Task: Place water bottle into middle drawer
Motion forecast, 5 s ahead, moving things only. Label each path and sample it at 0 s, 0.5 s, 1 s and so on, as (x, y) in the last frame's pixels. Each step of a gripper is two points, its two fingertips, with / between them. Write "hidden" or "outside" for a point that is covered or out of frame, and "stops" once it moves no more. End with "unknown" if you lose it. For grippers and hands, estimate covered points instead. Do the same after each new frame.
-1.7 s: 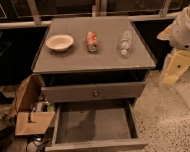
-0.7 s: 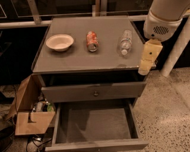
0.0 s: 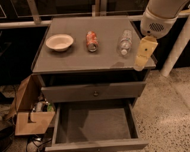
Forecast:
robot gripper with yellow fingers: (138, 69)/(152, 58) (134, 58)/(150, 47) (134, 50)/(151, 39) (132, 49)/(151, 38) (129, 46)/(151, 36) (125, 43)/(149, 33) (117, 41)/(143, 32) (115, 41)/(141, 32) (113, 42)/(138, 34) (111, 44)/(137, 35) (111, 45)/(137, 36)

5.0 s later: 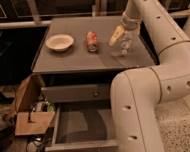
clear plastic water bottle: (126, 42) (126, 42) (126, 42) (126, 42) (126, 41) (126, 40) (127, 38) (132, 33) (138, 32) (142, 31) (148, 29)
robot gripper with yellow fingers: (111, 45)/(137, 36) (112, 45)/(138, 37) (113, 46)/(139, 38) (114, 47)/(137, 41) (117, 47)/(134, 43) (121, 47)/(132, 42) (123, 45)/(132, 40) (128, 40)/(138, 35) (134, 39)/(143, 34) (139, 39)/(147, 33) (145, 38)/(153, 31)

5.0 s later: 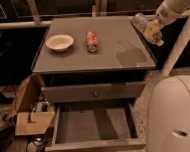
clear plastic water bottle: (148, 29) (151, 33) (153, 40) (153, 49) (154, 57) (149, 69) (147, 76) (144, 84) (139, 93) (133, 99) (127, 102)
robot gripper with yellow fingers: (145, 38)/(153, 31) (149, 42)/(157, 34) (150, 49)/(158, 41) (151, 58)/(159, 49) (152, 67)/(160, 57) (148, 80)/(156, 69) (145, 87)/(153, 77) (143, 95)/(151, 84) (139, 103)/(146, 93) (133, 110)/(140, 99) (127, 112)/(135, 102)

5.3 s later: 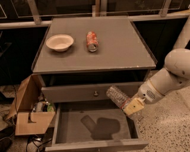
clear plastic water bottle: (124, 103) (120, 106) (116, 109) (113, 112) (109, 115) (107, 117) (107, 118) (106, 120) (105, 121) (103, 123) (100, 122)
robot gripper with yellow fingers: (125, 113)/(132, 103) (121, 116)/(127, 106) (117, 118)/(123, 110) (113, 120)/(119, 113) (108, 123)/(115, 116) (106, 125)/(113, 118) (105, 125)/(113, 119) (104, 127)/(111, 120) (102, 128)/(110, 122) (100, 128)/(108, 123) (96, 127)/(104, 123)

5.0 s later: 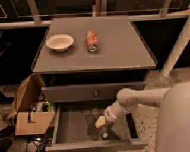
clear plastic water bottle: (100, 122) (100, 121) (104, 121) (109, 123) (109, 123) (104, 123) (104, 123) (105, 122) (104, 121) (104, 123) (103, 123)
robot gripper with yellow fingers: (96, 127)/(104, 123) (97, 126)/(105, 122) (100, 125)/(108, 122) (104, 126)/(113, 124) (105, 126)/(113, 124) (101, 127)/(110, 125) (101, 127)/(110, 125) (102, 126)/(110, 124) (102, 125)/(110, 124) (101, 126)/(109, 125) (100, 126)/(109, 126)

